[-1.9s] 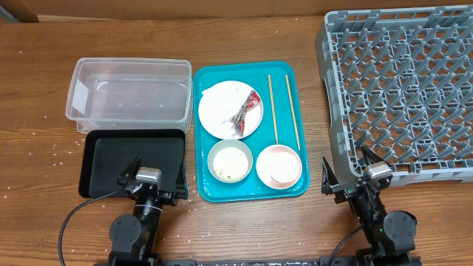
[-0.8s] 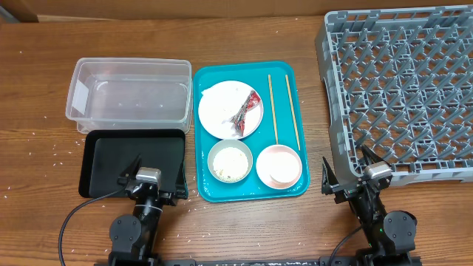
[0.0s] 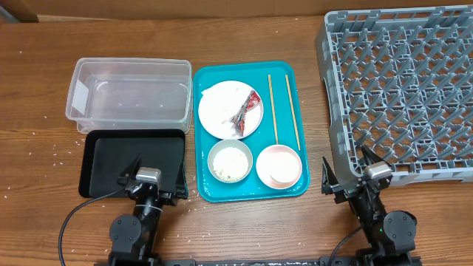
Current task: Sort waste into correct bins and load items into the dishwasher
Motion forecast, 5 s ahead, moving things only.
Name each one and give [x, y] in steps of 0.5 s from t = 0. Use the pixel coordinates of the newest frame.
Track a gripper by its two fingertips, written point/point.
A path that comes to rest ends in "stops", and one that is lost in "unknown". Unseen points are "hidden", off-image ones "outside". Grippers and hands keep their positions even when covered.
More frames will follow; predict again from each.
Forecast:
white cup: [283, 167] [283, 167] [283, 167] [283, 167] [283, 167] [283, 167] [283, 147] [272, 131] [268, 125] [277, 122] [358, 120]
robot's left gripper: [143, 154]/[182, 160] [152, 153]/[184, 156] [136, 159]/[175, 155] [154, 146]/[192, 139] [220, 137]/[248, 142] [264, 152]/[279, 158] [270, 148]/[270, 148] [255, 119]/[255, 119] [261, 122]/[261, 122] [262, 123]/[263, 122] [242, 132]/[259, 132]
robot's right gripper: [323, 157]/[361, 146] [316, 165]/[348, 154] [328, 159]/[364, 153] [313, 142]/[346, 141] [315, 139]/[349, 143] [320, 139]/[354, 148] [320, 139]/[355, 148] [299, 139]/[326, 131] [279, 152]/[289, 124] [275, 141]/[283, 126] [371, 127]/[391, 138]

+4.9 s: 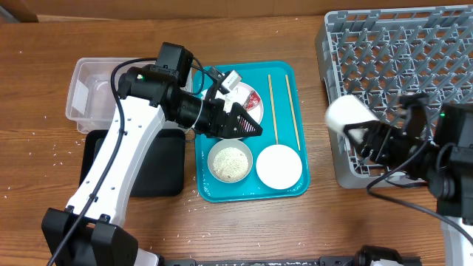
white cup: [352, 118] [383, 128] [385, 136] stops
grey bowl: [230, 161] [230, 161] [230, 161] [230, 161] [229, 162] [222, 158] [200, 152] [174, 153] [166, 152] [170, 149] [169, 145]
white rice: [230, 164] [230, 164] [230, 164] [230, 164] [229, 165] [222, 161] [197, 157] [163, 164] [152, 169] stops
robot's left gripper: [245, 132]/[261, 131] [237, 134]/[256, 134] [235, 136]/[253, 135] [231, 149]/[258, 153] [243, 155]/[253, 155] [238, 161]/[238, 161] [220, 138]/[220, 138] [173, 149]/[173, 149] [162, 141]/[162, 141] stops
robot's right gripper: [347, 129]/[366, 135] [385, 126]/[405, 140] [380, 107]/[413, 131] [347, 111]/[381, 125] [343, 121]/[377, 134] stops

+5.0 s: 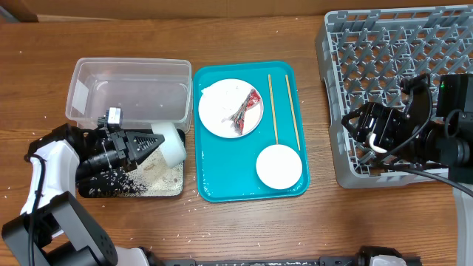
grey bowl: [169, 145] [172, 152] [202, 159] [220, 168] [227, 170] [225, 168] stops
crumpled white napkin: [224, 99] [224, 99] [224, 99] [224, 99] [224, 99] [224, 99] [224, 99] hidden [163, 89] [157, 98] [157, 98]
red wrapper: [245, 112] [245, 112] [245, 112] [245, 112] [245, 112] [245, 112] [245, 112] [245, 112] [245, 112] [245, 112] [231, 97]
robot's left gripper: [163, 138]/[163, 138] [168, 143]/[168, 143] [212, 153]/[212, 153] [232, 168]/[241, 167] [218, 107]/[246, 109] [213, 101]/[244, 105] [224, 106]/[228, 106] [208, 78]/[209, 78] [156, 95]/[179, 89] [237, 91]/[261, 100] [232, 115]/[232, 115]

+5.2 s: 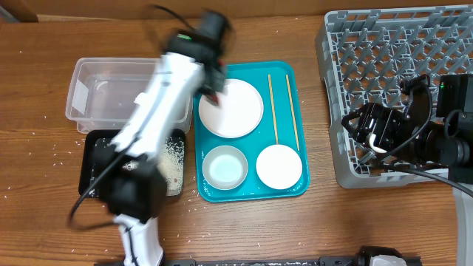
red wrapper: [216, 83] [152, 105] hidden hidden [139, 107] stops
robot's left gripper: [208, 89]/[208, 89] [138, 101]/[168, 94] [137, 110]/[185, 109] [107, 139]/[163, 143] [88, 136]/[143, 137] [123, 158]/[166, 159] [138, 161]/[176, 162] stops
robot's right gripper: [343, 122]/[377, 136] [343, 122]/[377, 136] [344, 118]/[378, 131] [344, 118]/[378, 131] [344, 118]/[378, 131] [344, 118]/[378, 131] [344, 118]/[378, 131] [344, 118]/[378, 131] [322, 111]/[349, 116] [239, 157]/[260, 149] [242, 161]/[247, 159]

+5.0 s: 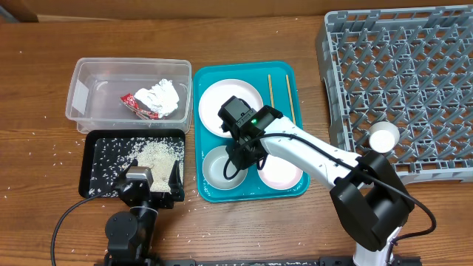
grey bowl: [225, 167] [261, 131] [332, 79] [383, 75] [386, 75] [397, 80] [388, 91] [378, 97] hidden [356, 109] [356, 109]
robot's right gripper: [242, 161]/[247, 159] [261, 123]/[261, 123] [394, 63]/[394, 63] [408, 78]/[408, 78] [398, 91]/[398, 91] [407, 85]/[407, 85] [396, 97]/[397, 96] [378, 106]/[389, 104] [308, 88]/[330, 89] [274, 112]/[287, 112] [275, 129]/[286, 127]

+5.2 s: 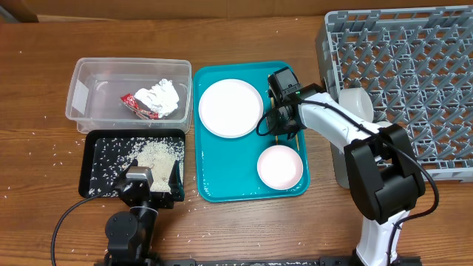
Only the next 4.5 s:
white cup: [384, 137] hidden [384, 137] [384, 137] [384, 137] hidden hidden hidden hidden [368, 135]
grey bowl: [356, 109] hidden [356, 109] [356, 109] [356, 109] [323, 112] [282, 115] [281, 118] [281, 120] [280, 121]
wooden chopstick: [273, 109] [290, 80] [382, 77] [404, 101] hidden hidden [396, 108] stops
robot's right gripper: [275, 128]/[282, 127] [293, 99]/[294, 99] [383, 85]/[383, 85] [406, 114]/[407, 114] [390, 108]/[399, 108] [300, 116]/[307, 115] [286, 122]/[293, 120] [294, 102]/[307, 101] [294, 121]/[305, 121] [316, 94]/[316, 94]

